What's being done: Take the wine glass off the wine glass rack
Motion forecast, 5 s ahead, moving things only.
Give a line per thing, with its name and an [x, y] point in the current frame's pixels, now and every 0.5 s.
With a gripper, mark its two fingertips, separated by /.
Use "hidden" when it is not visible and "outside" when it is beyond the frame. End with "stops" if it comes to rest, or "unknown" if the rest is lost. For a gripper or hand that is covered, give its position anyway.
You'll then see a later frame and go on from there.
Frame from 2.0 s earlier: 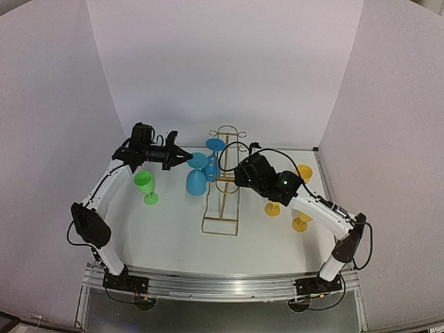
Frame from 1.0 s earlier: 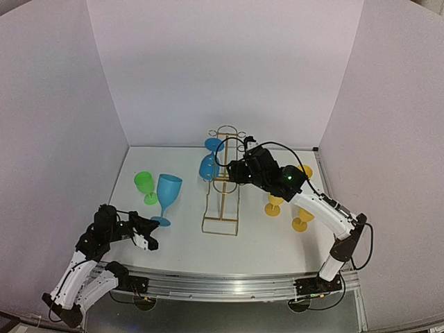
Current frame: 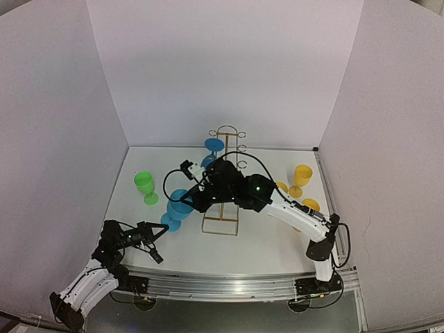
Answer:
light blue wine glass: [178, 207] [175, 208] [172, 210] [165, 208] [165, 208] [165, 212] [152, 211] [125, 203] [118, 187] [123, 184] [122, 184]
left gripper: [169, 225]/[169, 228] [157, 201]/[161, 219] [155, 191]/[161, 208] [163, 199]/[164, 202] [164, 200]/[163, 203] [163, 201]/[160, 205] [148, 198]/[145, 203] [120, 190]/[118, 197] [114, 176]/[113, 183] [119, 173]/[117, 180] [119, 172]/[116, 180]
right gripper: [181, 199]/[194, 207] [180, 204]/[186, 209] [175, 207]/[178, 211] [168, 206]/[171, 211] [165, 207]/[168, 212] [165, 208]/[168, 213] [166, 204]/[171, 213] [168, 195]/[175, 211] stops

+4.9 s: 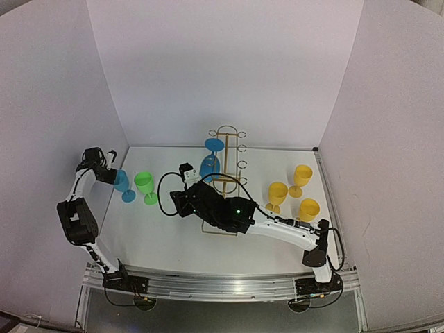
left gripper: [119, 172]/[117, 180] [118, 173]/[116, 180] [117, 169]/[115, 176] [128, 144]/[126, 148] [171, 141]/[170, 144] [195, 133]/[190, 140] [205, 140]/[199, 147] [208, 140]/[201, 147] [209, 137]/[203, 143] [209, 139]/[205, 144] [209, 140]/[209, 142]
right gripper: [170, 193]/[178, 212] [171, 192]/[178, 212] [173, 188]/[181, 206] [207, 161]/[213, 180] [225, 157]/[229, 177] [229, 157]/[233, 177] [230, 158]/[234, 177] [230, 161]/[234, 180] stops

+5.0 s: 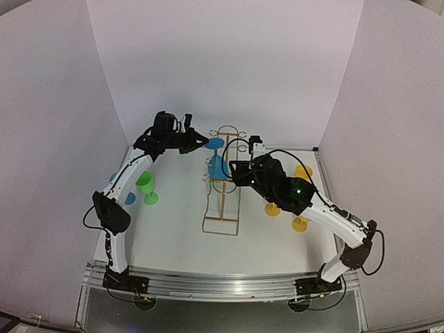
darker blue wine glass: [218, 162] [209, 160] [205, 159] [199, 158] [190, 157] [168, 153] [181, 192] [181, 189] [182, 189] [176, 186] [174, 192]
left gripper: [209, 140]/[209, 142] [209, 139]/[209, 141] [203, 138]/[203, 140] [195, 136]/[195, 138] [188, 147]/[188, 149] [167, 180]/[167, 183] [170, 218]/[170, 220] [171, 215]/[171, 218] [169, 209]/[170, 215] [156, 182]/[161, 208] [166, 186]/[169, 194]
right gripper: [230, 162]/[233, 180] [230, 162]/[233, 180] [229, 162]/[233, 180] [229, 162]/[233, 180] [228, 161]/[233, 179] [225, 160]/[230, 178] [193, 168]/[204, 182] [185, 180]/[195, 188] [191, 179]/[195, 184] [185, 180]/[187, 187] [176, 191]/[179, 196]

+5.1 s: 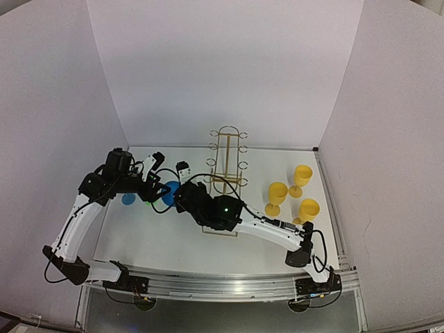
left gripper: [169, 187]/[171, 191] [166, 187]/[164, 190] [161, 179]/[158, 185] [165, 175]/[162, 182] [171, 172]/[168, 179] [172, 171]/[170, 179] [166, 167]/[162, 176] [145, 169]/[140, 182] [123, 193]/[123, 207] [121, 199]/[124, 214] [122, 199]/[125, 215]
right gripper: [174, 194]/[177, 198] [170, 198]/[173, 203] [169, 190]/[175, 206] [174, 183]/[182, 205] [179, 179]/[189, 203] [179, 181]/[189, 204] [201, 172]/[208, 194] [257, 169]/[259, 189] [296, 205]/[297, 222] [301, 213]/[303, 232] [315, 191]/[315, 208]

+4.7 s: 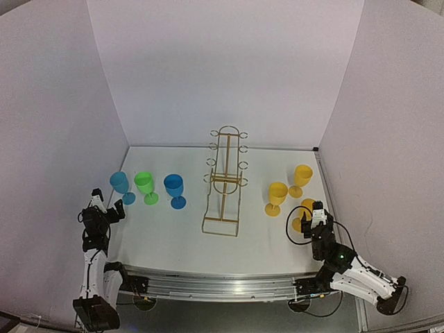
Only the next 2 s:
right gripper: [303, 214]/[305, 233] [321, 179]/[319, 196] [339, 178]/[334, 192] [332, 199]/[328, 213] [329, 210]/[324, 225]

